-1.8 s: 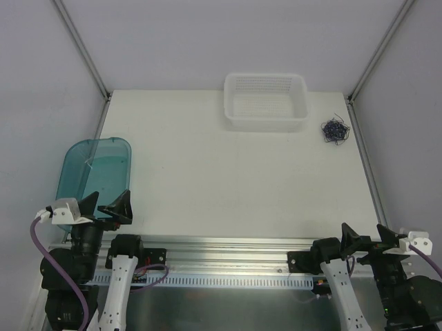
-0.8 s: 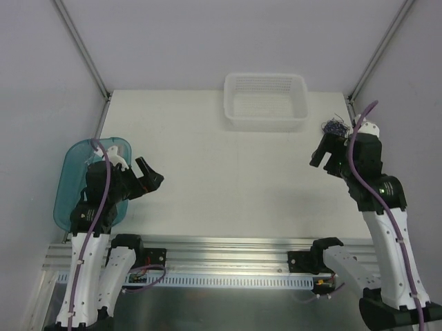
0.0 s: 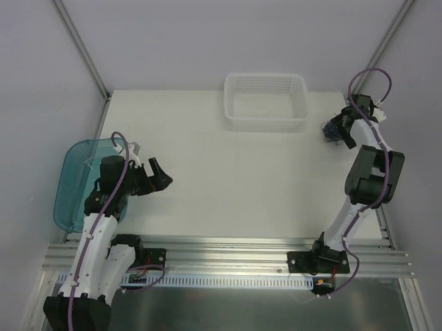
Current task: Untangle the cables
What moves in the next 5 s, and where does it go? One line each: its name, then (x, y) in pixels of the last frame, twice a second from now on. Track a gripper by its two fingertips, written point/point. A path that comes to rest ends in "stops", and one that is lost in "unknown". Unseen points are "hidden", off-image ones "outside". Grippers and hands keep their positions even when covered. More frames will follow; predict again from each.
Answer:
tangled bundle of dark cables: (336, 130) (309, 137) (283, 143) (244, 183) (241, 195) (242, 195) (241, 194) (239, 193) (244, 195) (250, 186) (245, 183)
thin dark cable: (336, 130) (309, 137) (283, 143) (244, 183) (241, 195) (242, 195) (241, 194) (239, 193) (244, 195) (250, 186) (245, 183)
thin dark cable: (336, 130) (309, 137) (283, 143) (244, 183) (241, 195) (242, 195) (241, 194) (239, 193) (244, 195) (250, 186) (245, 183)
robot's left gripper: (151, 183)/(171, 178) (152, 185)/(172, 179) (158, 184)/(177, 180) (178, 191)/(195, 191) (201, 197)/(220, 200) (222, 182)/(236, 187) (230, 190)/(231, 190) (220, 182)/(221, 182) (205, 186)/(205, 186) (185, 193)/(186, 193) (181, 191)/(182, 191)
robot's right gripper: (337, 127)/(348, 143) (333, 132)/(335, 136) (301, 145)/(301, 145) (241, 185)/(243, 184) (243, 194)/(258, 184) (259, 198)/(277, 194) (250, 191)/(268, 189) (253, 192)/(253, 192) (268, 170)/(268, 170) (275, 188)/(275, 188) (271, 186)/(280, 186)

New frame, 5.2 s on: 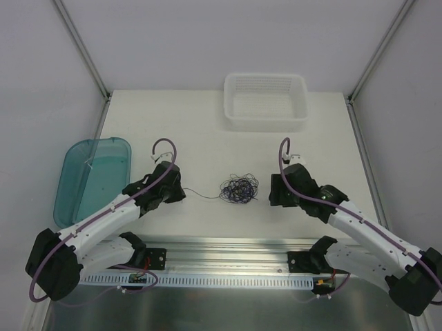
tangled bundle of dark cables: (238, 189) (238, 189) (238, 189) (235, 191) (236, 192) (237, 194) (239, 192) (220, 182) (195, 183) (193, 183) (182, 183)
thin dark cable: (238, 189) (238, 189) (238, 189) (235, 190) (236, 189) (237, 188) (240, 187) (248, 174) (281, 173) (268, 179) (285, 178)
thin dark cable: (238, 189) (238, 189) (238, 189) (235, 191) (236, 192) (237, 194) (239, 192) (220, 182) (195, 183) (193, 183) (182, 183)
robot's left gripper: (183, 193)/(184, 193) (188, 193)/(189, 193) (189, 192)/(190, 192) (189, 195)/(190, 195) (195, 189)/(208, 188) (221, 198)/(233, 202) (233, 200)/(235, 201) (199, 183)/(200, 183) (167, 183)/(168, 182) (167, 183)/(167, 183) (157, 183)/(158, 183)
robot's right gripper: (270, 197)/(286, 196) (247, 187)/(261, 186) (242, 180)/(250, 182) (237, 169)/(237, 169) (238, 164)/(238, 164) (239, 161)/(239, 161) (242, 161)/(242, 161) (293, 151)/(293, 151) (346, 158)/(346, 158) (320, 180)/(320, 180) (351, 170)/(351, 170)

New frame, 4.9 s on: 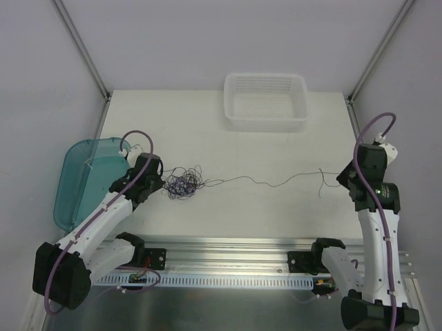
tangled bundle of dark cables: (182, 183) (183, 182) (184, 181) (191, 182) stops
thin dark cable: (283, 181) (302, 160) (321, 140) (293, 169) (273, 185) (263, 185) (257, 183) (244, 159) (142, 150) (104, 169) (95, 182)
thin dark cable: (182, 183) (183, 182) (184, 181) (191, 182) stops
robot's left gripper: (157, 181)/(158, 181) (161, 183)/(162, 182) (166, 191)/(166, 191) (193, 188)/(206, 187) (222, 179)/(240, 191) (251, 176)/(267, 193) (262, 178)/(262, 178) (246, 156)/(247, 156) (139, 131)/(140, 131) (78, 175)/(78, 174) (71, 181)/(90, 159)
robot's right gripper: (348, 177)/(348, 177) (346, 151)/(346, 151) (363, 119)/(363, 119) (307, 155)/(307, 155) (282, 168)/(282, 168) (272, 167)/(272, 167) (272, 168)/(272, 168) (276, 176)/(294, 170) (280, 198)/(299, 191) (276, 208)/(294, 201) (276, 210)/(293, 204)

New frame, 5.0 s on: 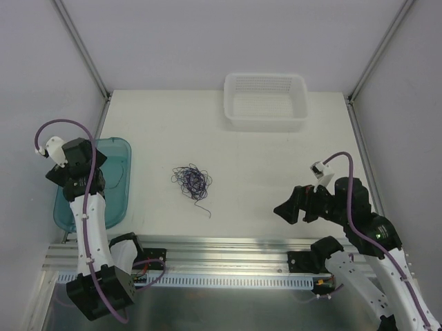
tangled bundle of dark cables: (193, 183) (193, 183) (193, 183) (196, 189) (197, 196) (210, 195) (269, 176) (302, 165) (329, 153) (309, 167) (280, 190)
thin dark cable: (193, 183) (193, 183) (193, 183) (196, 189) (197, 196) (206, 196) (241, 186) (253, 177) (261, 174) (249, 195) (246, 210)
robot's left gripper: (72, 180)/(92, 158) (159, 163)/(181, 158) (180, 182)/(191, 178) (196, 200)/(196, 199) (196, 205)/(197, 205) (193, 204)/(193, 204) (176, 192)/(177, 192) (159, 184)/(160, 183) (156, 187)/(157, 187) (153, 189)/(169, 183) (186, 187)/(208, 191)
robot's right gripper: (275, 209)/(293, 204) (257, 203)/(275, 198) (236, 212)/(255, 205) (226, 205)/(245, 200) (201, 201)/(218, 198) (214, 196)/(214, 196) (286, 174)/(286, 174) (331, 161)/(331, 161) (379, 142)/(379, 142) (314, 164)/(314, 164) (290, 180)/(290, 180)

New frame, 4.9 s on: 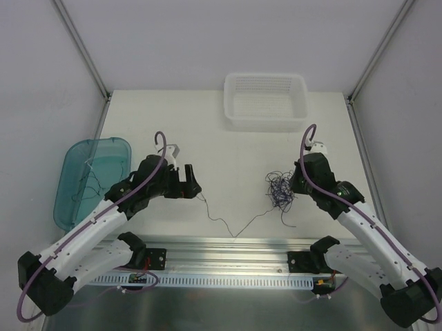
tangled bundle of dark cables: (280, 190) (280, 190) (279, 191) (278, 190) (279, 187) (292, 186) (306, 193) stops
thin dark cable: (246, 210) (247, 207) (249, 203) (247, 203) (236, 198) (204, 187) (178, 184) (181, 188) (184, 193) (184, 193) (183, 177)
robot's left gripper: (178, 187)/(201, 188) (240, 194)/(258, 210) (262, 197)/(274, 210) (262, 206)/(271, 215) (252, 204)/(252, 204) (190, 163)/(191, 163) (177, 154)/(178, 154) (183, 182)/(185, 182) (181, 188)/(195, 187) (188, 188)/(190, 187) (187, 175)/(188, 175)
robot's right gripper: (291, 180)/(291, 180) (284, 180)/(284, 180) (283, 182)/(283, 182) (283, 182)/(283, 182) (294, 182)/(294, 182) (322, 187)/(322, 187) (314, 188)/(314, 188) (285, 189)/(303, 193) (276, 189)/(299, 192) (273, 192)/(295, 194) (274, 193)/(296, 194)

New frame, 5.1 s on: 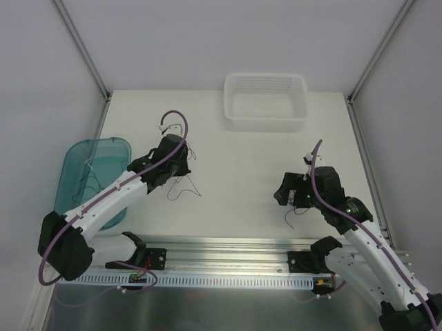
tangled bundle of dark cables: (303, 193) (303, 193) (303, 193) (303, 193) (303, 193) (284, 194) (237, 196) (235, 195) (235, 194) (235, 194) (235, 189)
thin dark cable: (183, 174) (117, 166) (102, 182) (99, 184) stops
robot's left gripper: (185, 166)/(186, 166) (112, 147)/(113, 147) (76, 167)/(90, 158) (80, 165)/(105, 148) (151, 168)/(174, 168) (165, 174)/(185, 177) (172, 178)/(191, 182) (197, 195)/(216, 199) (208, 190)/(226, 191) (209, 191)/(226, 192) (205, 190)/(223, 191)
robot's right gripper: (275, 195)/(298, 196) (283, 201)/(305, 201) (287, 205)/(309, 204) (298, 203)/(323, 206) (291, 193)/(311, 197) (264, 192)/(264, 192) (216, 198)/(231, 188) (248, 190)/(265, 184) (257, 188)/(269, 185) (248, 187)/(254, 185) (244, 157)/(244, 157)

